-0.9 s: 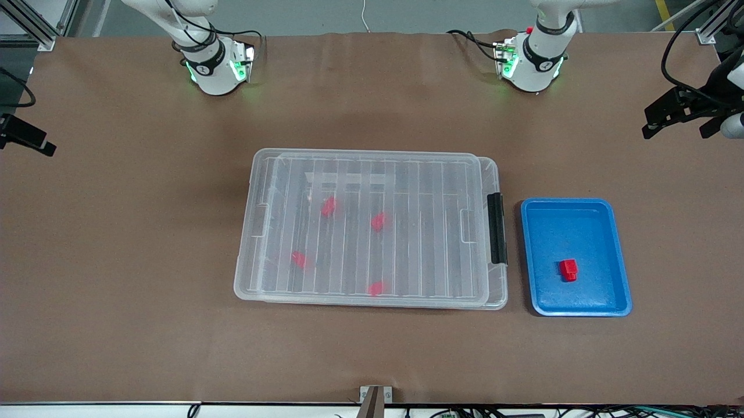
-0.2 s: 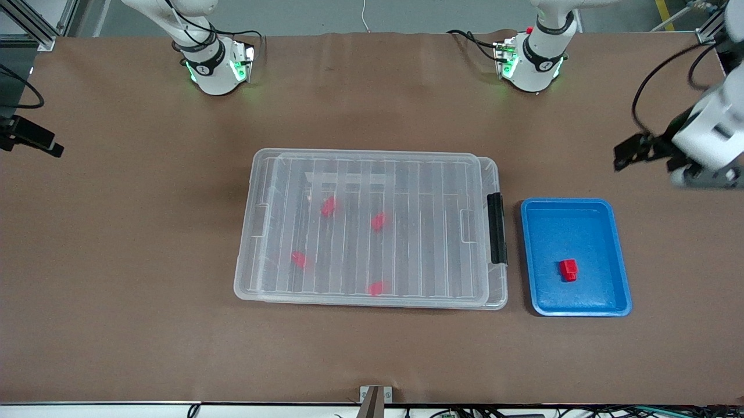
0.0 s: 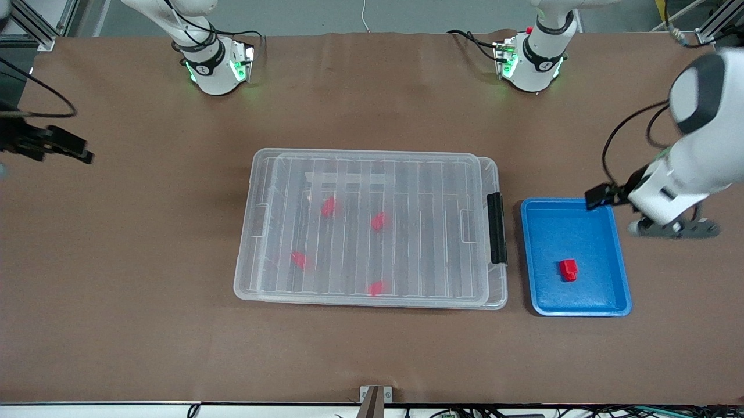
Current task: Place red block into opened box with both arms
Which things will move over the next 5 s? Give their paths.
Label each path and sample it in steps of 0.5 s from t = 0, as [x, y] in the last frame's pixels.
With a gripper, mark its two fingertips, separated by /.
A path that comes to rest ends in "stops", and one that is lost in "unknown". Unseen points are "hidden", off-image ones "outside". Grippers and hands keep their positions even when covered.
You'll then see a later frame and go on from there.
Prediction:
red block: [568, 269] [568, 269] [568, 269] [570, 270] [577, 273] [568, 256] [517, 237] [475, 219] hidden hidden hidden
clear plastic box lid: [364, 226] [364, 226] [364, 226] [364, 226] [347, 227] [310, 226] [282, 224] stops
robot's left gripper: [590, 207]/[632, 208] [571, 257]/[604, 255] [562, 274]/[592, 272] [563, 274]/[575, 273] [568, 275]/[580, 275] [562, 259]/[576, 259] [509, 240]/[523, 239] [453, 217]/[467, 216] [435, 230]/[447, 229] [434, 236]/[446, 236] [432, 238]/[445, 238]
robot's right gripper: [45, 157]/[90, 159] [188, 218]/[226, 219] [224, 226]/[259, 225] [220, 227]/[255, 226] [200, 227]/[235, 228] [159, 224]/[195, 224] [133, 221]/[169, 220] [95, 211]/[138, 216] [17, 135]/[64, 145] outside/[34, 136] outside/[39, 145]

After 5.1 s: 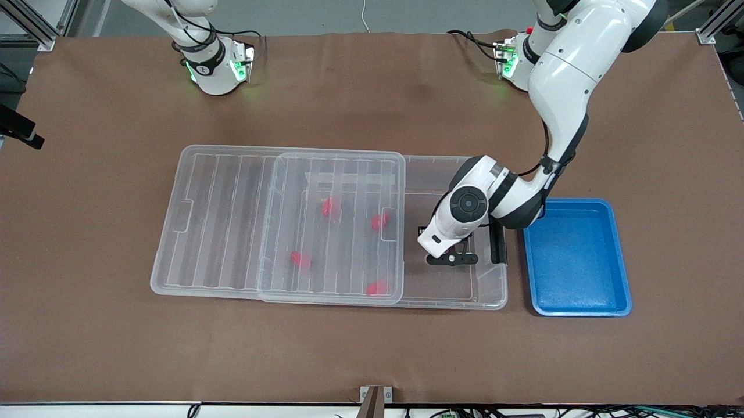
clear plastic box lid: [282, 224] [282, 224] [282, 224] [282, 224] [282, 224] [282, 224] [299, 225] [330, 226] [359, 227] stops
robot's left gripper: [431, 238]/[445, 238] [427, 242]/[458, 241] [436, 235]/[474, 233] [479, 218]/[524, 212] [550, 187]/[602, 182] [639, 148]/[693, 144] [652, 126]/[705, 123] [639, 124]/[692, 122] [638, 112]/[690, 110] stops
robot's right gripper: outside/[40, 145] outside/[42, 145] outside/[45, 146] [63, 197]/[92, 196] [146, 221]/[146, 221] [164, 219]/[164, 219] [183, 219]/[184, 219] [212, 216]/[212, 216] [241, 216]/[241, 216] [243, 217]/[243, 217] [169, 215]/[192, 214]

